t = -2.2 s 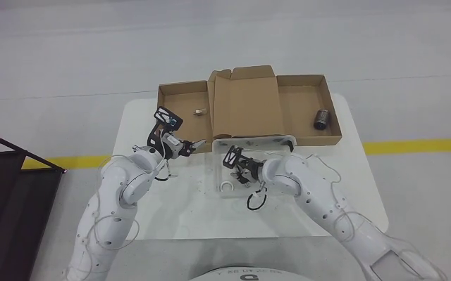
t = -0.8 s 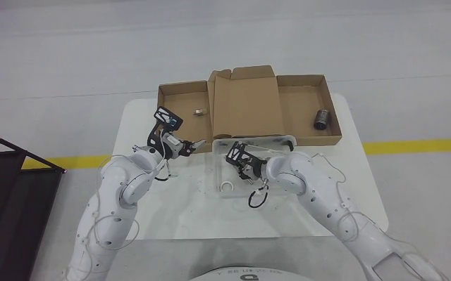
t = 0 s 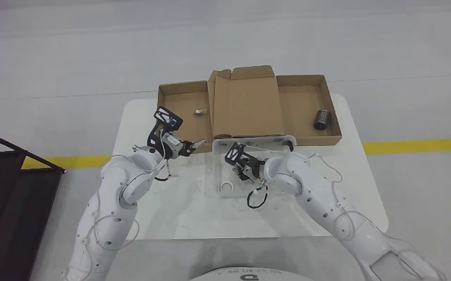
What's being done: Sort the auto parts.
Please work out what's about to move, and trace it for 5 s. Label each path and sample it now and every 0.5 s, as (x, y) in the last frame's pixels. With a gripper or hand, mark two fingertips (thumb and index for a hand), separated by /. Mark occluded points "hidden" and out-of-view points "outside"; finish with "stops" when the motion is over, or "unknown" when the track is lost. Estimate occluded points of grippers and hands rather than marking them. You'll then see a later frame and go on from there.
silver metal rod: (239, 170) (239, 170) (237, 168) (235, 161) (246, 150) (257, 139) (269, 128) (282, 120) (294, 111) (303, 105) (296, 108)
hand on the right: (235, 172)/(239, 166) (235, 171)/(238, 166) (234, 169)/(237, 163) (231, 159)/(232, 152) (244, 147)/(245, 140) (257, 135)/(259, 128) (270, 123)/(272, 117) (283, 115)/(286, 110) (295, 107)/(300, 103) (304, 102)/(309, 98) (296, 111)/(299, 104)
robot's right gripper: (231, 173)/(237, 163) (231, 172)/(237, 162) (230, 168)/(233, 163) (228, 156)/(228, 156) (238, 145)/(238, 145) (258, 128)/(258, 127) (279, 114)/(279, 114) (340, 98)/(340, 98) (315, 94)/(315, 94) (305, 94)/(309, 97) (294, 96)/(296, 93)

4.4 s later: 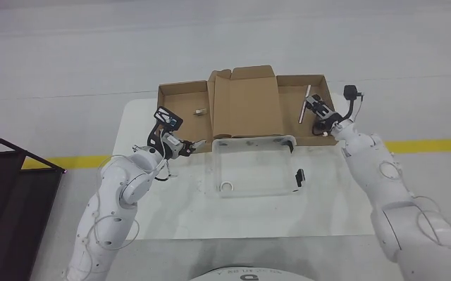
silver metal rod: (304, 104) (297, 107) (290, 110) (290, 113) (295, 114) (300, 114) stops
hand on the left: (206, 141)/(193, 145) (206, 141)/(193, 145) (206, 141)/(193, 145) (218, 151)/(204, 155) (228, 159)/(214, 162) (241, 167)/(227, 167) (249, 174)/(237, 171) (248, 178)/(234, 175) (241, 182)/(228, 179) (233, 187)/(223, 183) (232, 188)/(223, 185)
hand on the right: (306, 100)/(311, 97) (297, 110)/(301, 103) (289, 119)/(292, 109) (287, 125)/(288, 112) stops
robot's left gripper: (173, 119)/(206, 142) (173, 119)/(206, 142) (173, 119)/(206, 142) (189, 122)/(220, 154) (197, 125)/(226, 160) (223, 132)/(237, 177) (245, 131)/(248, 174) (245, 140)/(245, 180) (241, 154)/(240, 180) (236, 155)/(234, 190) (236, 158)/(233, 192)
robot's right gripper: (307, 95)/(308, 96) (299, 93)/(301, 92) (286, 123)/(286, 109) (290, 131)/(289, 107) stops

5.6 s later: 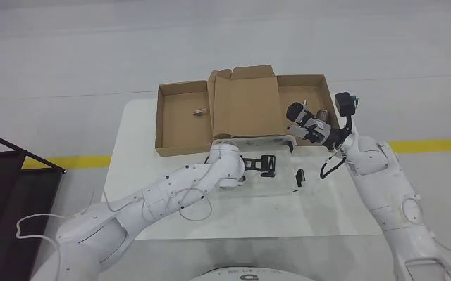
silver metal ring: hidden hidden hidden hidden hidden hidden hidden hidden (235, 176) (243, 163) (224, 149)
hand on the left: (236, 185)/(224, 184) (232, 189)/(223, 184) (230, 189)/(222, 185) (231, 189)/(224, 185) (232, 188)/(225, 184) (232, 187)/(226, 183) (233, 187)/(227, 183) (233, 186)/(228, 182) (235, 179)/(231, 173) (238, 165)/(241, 156) (219, 151)/(223, 141)
robot's left gripper: (243, 160)/(242, 182) (238, 155)/(234, 187) (236, 157)/(231, 190) (240, 154)/(238, 183) (239, 159)/(238, 182) (238, 161)/(237, 181) (236, 159)/(235, 179) (236, 164)/(236, 182) (237, 170)/(237, 170) (248, 156)/(248, 157) (228, 137)/(228, 137)

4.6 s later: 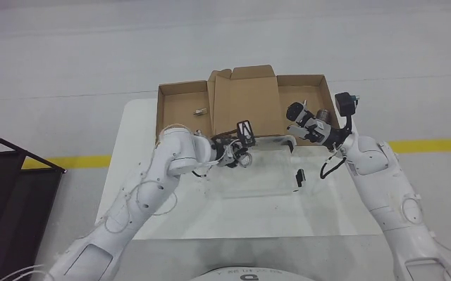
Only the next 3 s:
silver metal ring: (245, 159) (219, 147) (207, 140) (208, 132) hidden hidden (175, 105)
hand on the left: (238, 162)/(244, 152) (215, 148)/(218, 138) (203, 140)/(205, 131) (195, 126)/(193, 118) (172, 112)/(163, 105) (185, 114)/(176, 107) (183, 112)/(169, 107)
robot's left gripper: (245, 153)/(245, 153) (222, 136)/(222, 136) (209, 132)/(209, 132) (187, 106)/(188, 107) (168, 106)/(168, 106) (182, 111)/(184, 112) (168, 103)/(199, 119)

